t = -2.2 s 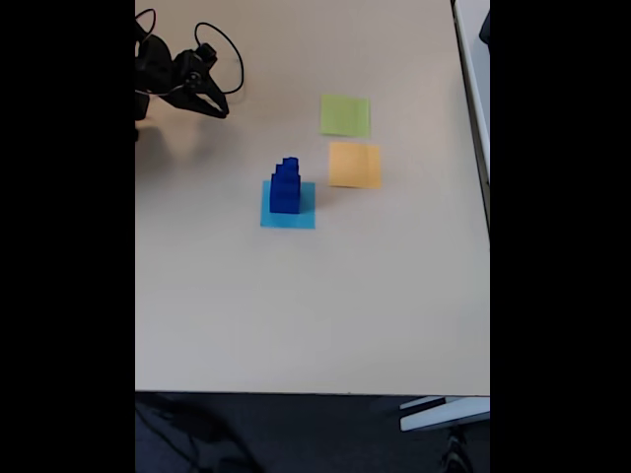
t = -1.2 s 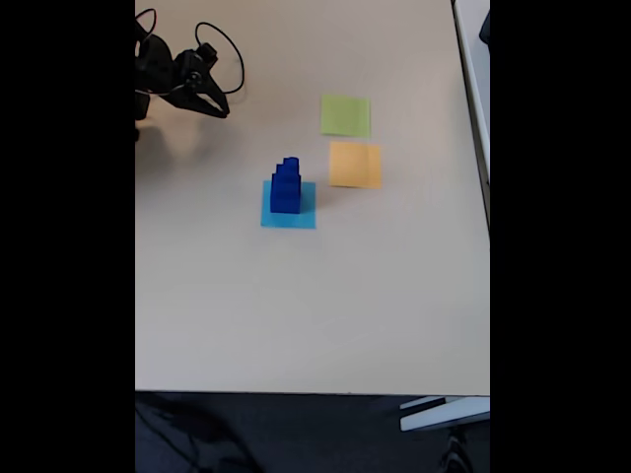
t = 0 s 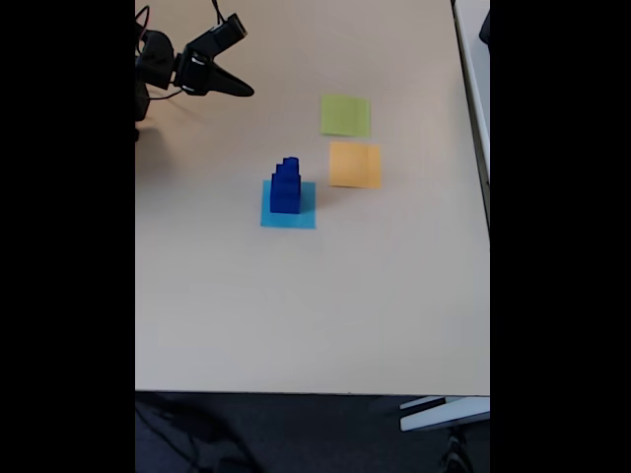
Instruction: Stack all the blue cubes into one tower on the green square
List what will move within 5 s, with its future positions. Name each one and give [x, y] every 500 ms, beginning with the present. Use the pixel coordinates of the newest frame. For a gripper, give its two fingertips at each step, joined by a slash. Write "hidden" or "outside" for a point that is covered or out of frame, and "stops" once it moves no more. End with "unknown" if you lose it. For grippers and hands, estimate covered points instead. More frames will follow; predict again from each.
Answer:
tiny blue cube: [293, 162] [293, 162] [293, 162] [293, 162] [293, 162] [293, 162] [293, 162] [293, 162] [293, 160] [301, 151] [330, 143]
gripper: [254, 97]/[254, 97] [252, 108]/[252, 108] [267, 110]/[267, 111] [284, 126]/[284, 126] [293, 135]/[293, 142] [296, 144]/[296, 153] [296, 151]/[295, 162] [297, 156]/[296, 167] [295, 156]/[295, 162] [297, 154]/[297, 156] [331, 136]/[332, 138]

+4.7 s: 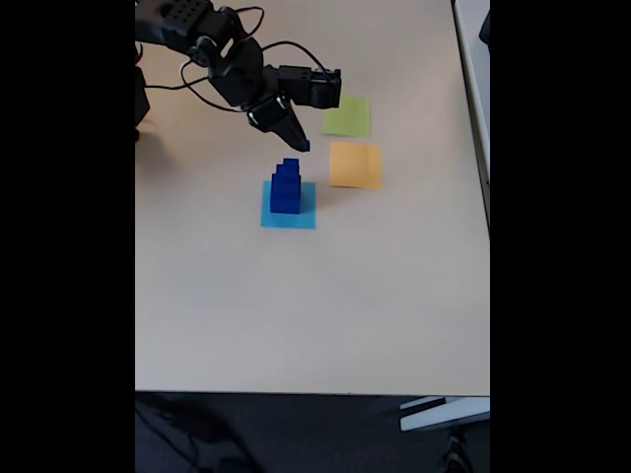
tiny blue cube: [306, 146] [346, 142] [350, 149] [354, 156] [352, 163] stops
gripper: [308, 145]/[308, 147] [348, 141]/[348, 143] [364, 145]/[364, 147] [360, 156]/[360, 158] [357, 161]/[357, 164] [354, 162]/[354, 166] [359, 160]/[359, 177] [380, 135]/[387, 156] [366, 142]/[372, 164] [338, 153]/[341, 179] [318, 146]/[320, 172]

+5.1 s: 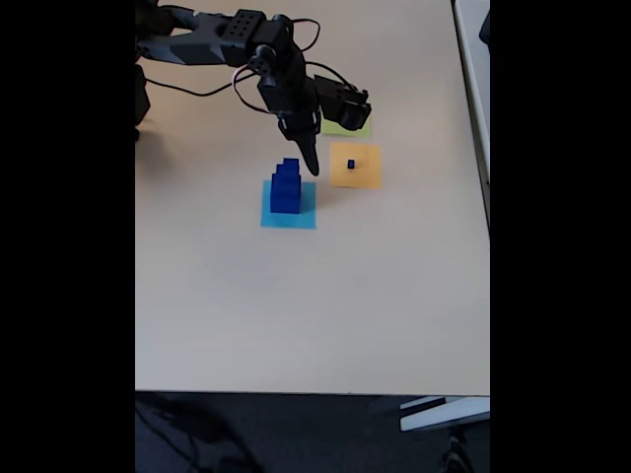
small blue cube: [291, 169] [291, 169] [290, 167] [289, 165] [290, 163] [320, 116] [337, 103] [345, 104] [347, 112] stops
gripper: [314, 146]/[316, 172] [302, 148]/[305, 174] [291, 155]/[294, 179] [289, 157]/[290, 167] [292, 155]/[292, 163] [327, 105]/[327, 112] [342, 97]/[342, 104] [349, 108]/[349, 115] [350, 109]/[350, 116] [346, 112]/[346, 119] [346, 114]/[346, 124]

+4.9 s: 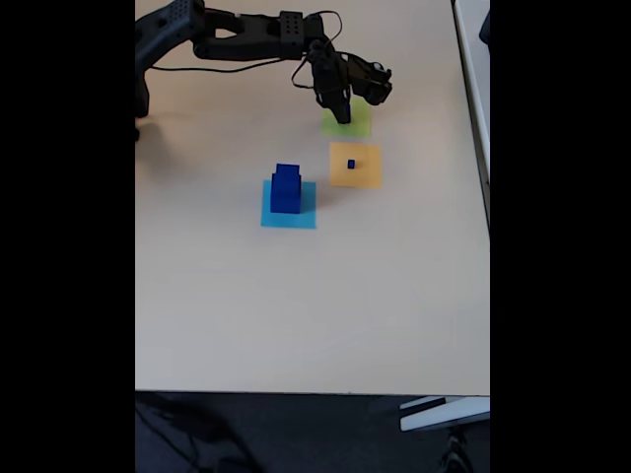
tiny blue cube: [351, 165] [351, 165] [351, 165] hidden hidden hidden hidden [353, 158] [360, 127] [367, 96] [362, 92]
gripper: [346, 113]/[346, 121] [349, 113]/[351, 134] [361, 109]/[366, 132] [363, 131]/[366, 154] [358, 149]/[360, 171] [360, 151]/[362, 171] [355, 157]/[356, 172] [352, 158]/[353, 165] [350, 156]/[351, 158] [370, 100]/[370, 102] [366, 80]/[366, 82]

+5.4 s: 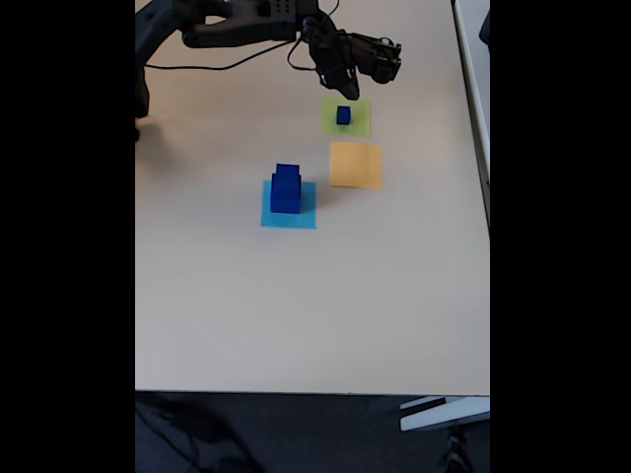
tiny blue cube: [355, 95] [346, 104] stops
gripper: [358, 94]/[358, 96] [350, 102]/[350, 104] [347, 107]/[347, 109] [347, 107]/[347, 109] [347, 107]/[347, 111] [352, 105]/[352, 113] [371, 86]/[372, 98] [371, 97]/[376, 117] [343, 133]/[345, 165] [313, 155]/[312, 189] [301, 162]/[301, 191]

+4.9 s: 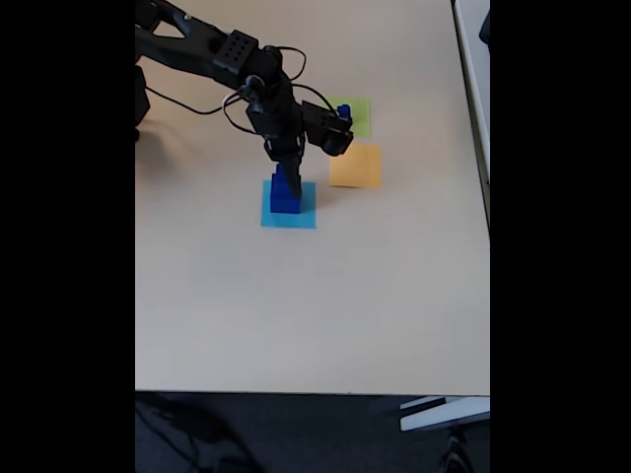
medium blue cube: [287, 179] [286, 177] [285, 178] [294, 168] [322, 149] [348, 146] [354, 152] [349, 157] [350, 156] [352, 154] [357, 158]
gripper: [301, 164]/[301, 195] [298, 165]/[298, 185] [297, 167]/[297, 183] [301, 161]/[301, 176] [336, 141]/[337, 155] [361, 140]/[362, 152] [368, 147]/[369, 159] [362, 151]/[362, 163] [361, 152]/[362, 165] [364, 148]/[365, 162] [365, 148]/[366, 169]

